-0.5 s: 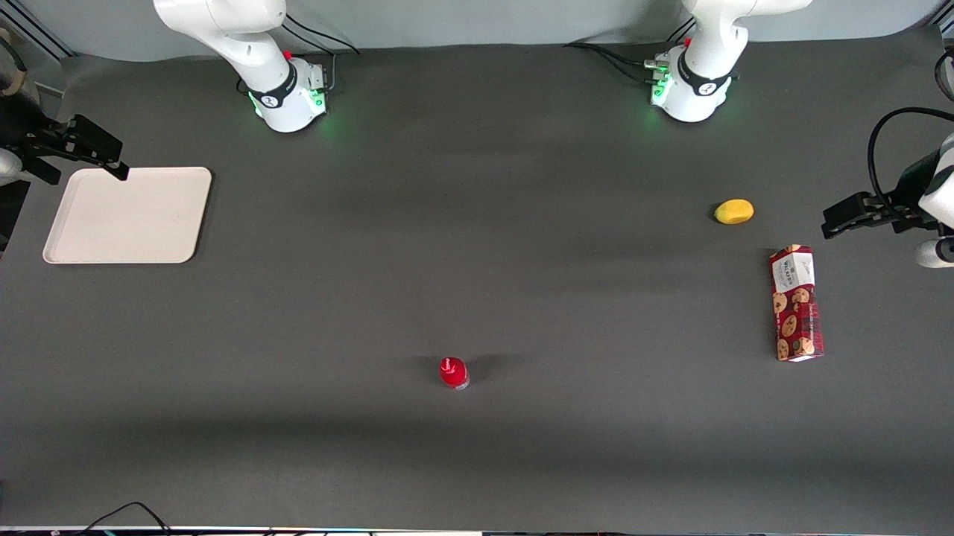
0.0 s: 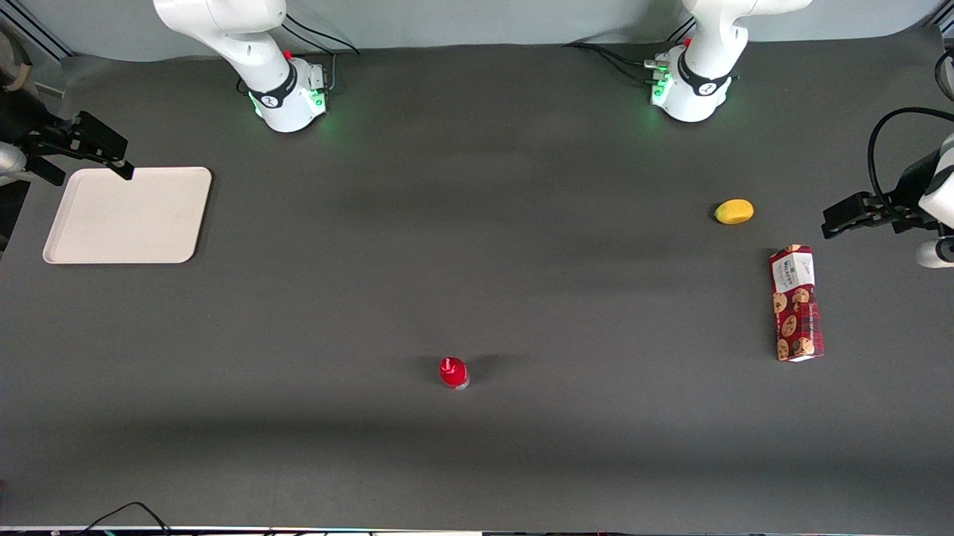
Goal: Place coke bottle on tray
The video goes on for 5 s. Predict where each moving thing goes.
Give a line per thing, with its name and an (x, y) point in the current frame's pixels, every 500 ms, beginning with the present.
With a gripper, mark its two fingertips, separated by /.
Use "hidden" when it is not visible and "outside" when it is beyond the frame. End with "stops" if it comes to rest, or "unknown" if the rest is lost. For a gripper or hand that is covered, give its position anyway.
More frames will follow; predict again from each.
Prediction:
left gripper: (133, 168)/(128, 179) (247, 231)/(240, 240) (361, 294)/(352, 302) (451, 344)/(440, 351) (474, 359)/(458, 364) (467, 373)/(448, 375) (469, 375)/(444, 374) (471, 375)/(443, 369) (471, 374)/(443, 368) (467, 372)/(444, 367) (462, 369)/(446, 366)

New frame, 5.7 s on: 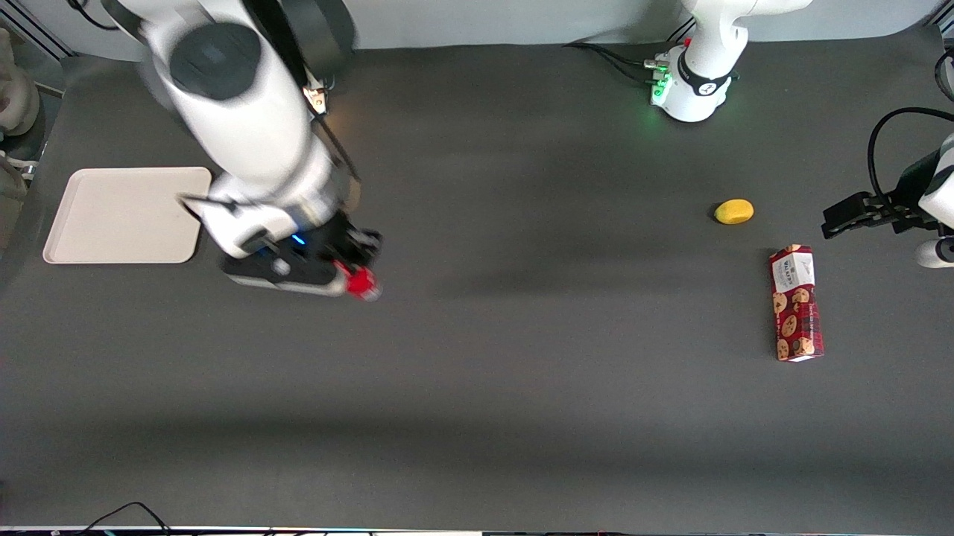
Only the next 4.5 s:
red coke bottle: (358, 281) (241, 252) (125, 222) (15, 194) (46, 206) (52, 209) (55, 213) stops
left gripper: (356, 268)/(340, 268) outside outside outside (18, 174)/(9, 182) (22, 179)/(12, 187) (33, 182)/(19, 187) (41, 183)/(25, 186) (33, 183)/(22, 189) outside

